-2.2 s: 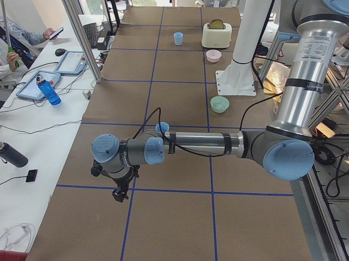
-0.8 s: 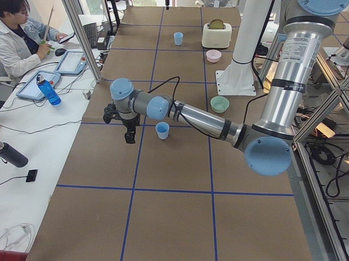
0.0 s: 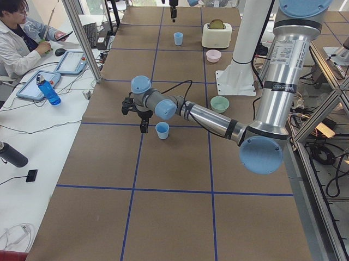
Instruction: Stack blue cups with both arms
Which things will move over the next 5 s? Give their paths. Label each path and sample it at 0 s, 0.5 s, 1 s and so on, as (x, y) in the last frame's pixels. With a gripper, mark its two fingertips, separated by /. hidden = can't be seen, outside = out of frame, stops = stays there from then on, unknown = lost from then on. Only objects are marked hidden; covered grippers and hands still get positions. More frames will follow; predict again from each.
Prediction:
light blue cup: (162, 130) (162, 130) (162, 130) (162, 130) (162, 130) (162, 130) (162, 130) (162, 128) (160, 123) (158, 119) (157, 105)
robot's left gripper: (146, 132)/(149, 118) (153, 137)/(157, 123) (156, 139)/(160, 126) (158, 142)/(162, 129) (159, 142)/(162, 130) (160, 142)/(162, 131) (161, 138)/(162, 131) (161, 135)/(161, 133) (161, 131)/(161, 131) (158, 124)/(158, 124) (155, 108)/(155, 108)
robot's right gripper: (174, 22)/(172, 18) (177, 26)/(175, 22) (180, 30)/(177, 26) (179, 33)/(177, 29) (178, 34)/(176, 30) (177, 35)/(175, 31) stops

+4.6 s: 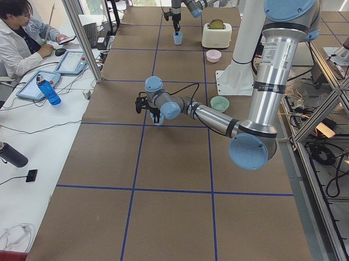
light blue cup: (158, 117) (157, 100) (162, 89) (167, 78) (169, 76) stops
light blue cup: (178, 38) (177, 37) (172, 35) (167, 34) (165, 34) (164, 35) (164, 36) (164, 37) hidden hidden hidden
robot's left gripper: (157, 121)/(157, 120) (157, 103)/(157, 103) (165, 87)/(165, 87) (169, 78)/(169, 78) (170, 77)/(170, 77) (171, 78)/(171, 78) (172, 78)/(172, 78) (172, 78)/(172, 78) (170, 81)/(169, 74) (160, 84)/(161, 74) (151, 90)/(153, 80)
robot's right gripper: (177, 35)/(176, 34) (176, 33)/(176, 33) (172, 31)/(172, 31) (166, 29)/(166, 29) (162, 28)/(162, 27) (162, 30)/(162, 30) (164, 31)/(163, 31) (164, 33)/(164, 33) (165, 37)/(165, 37) (166, 45)/(166, 45) (166, 53)/(166, 53)

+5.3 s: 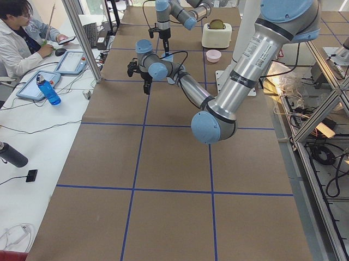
light blue cup: (167, 60) (169, 63) (171, 65) (171, 66) (172, 66) hidden hidden hidden (172, 74) stops
robot's left gripper: (148, 94)/(150, 83) (147, 96)/(149, 85) (147, 98)/(149, 87) (147, 98)/(149, 87) (147, 98)/(149, 87) (147, 98)/(149, 86) (147, 98)/(149, 86) (145, 97)/(148, 86) (135, 103)/(140, 91) (124, 117)/(132, 104) (119, 153)/(129, 137)
robot's right gripper: (166, 56)/(166, 56) (168, 60)/(168, 60) (170, 62)/(170, 61) (171, 63)/(171, 62) (169, 64)/(169, 64) (169, 65)/(169, 64) (169, 66)/(169, 63) (169, 62)/(167, 56) (158, 39)/(158, 33) (155, 16)/(155, 9) (163, 3)/outside

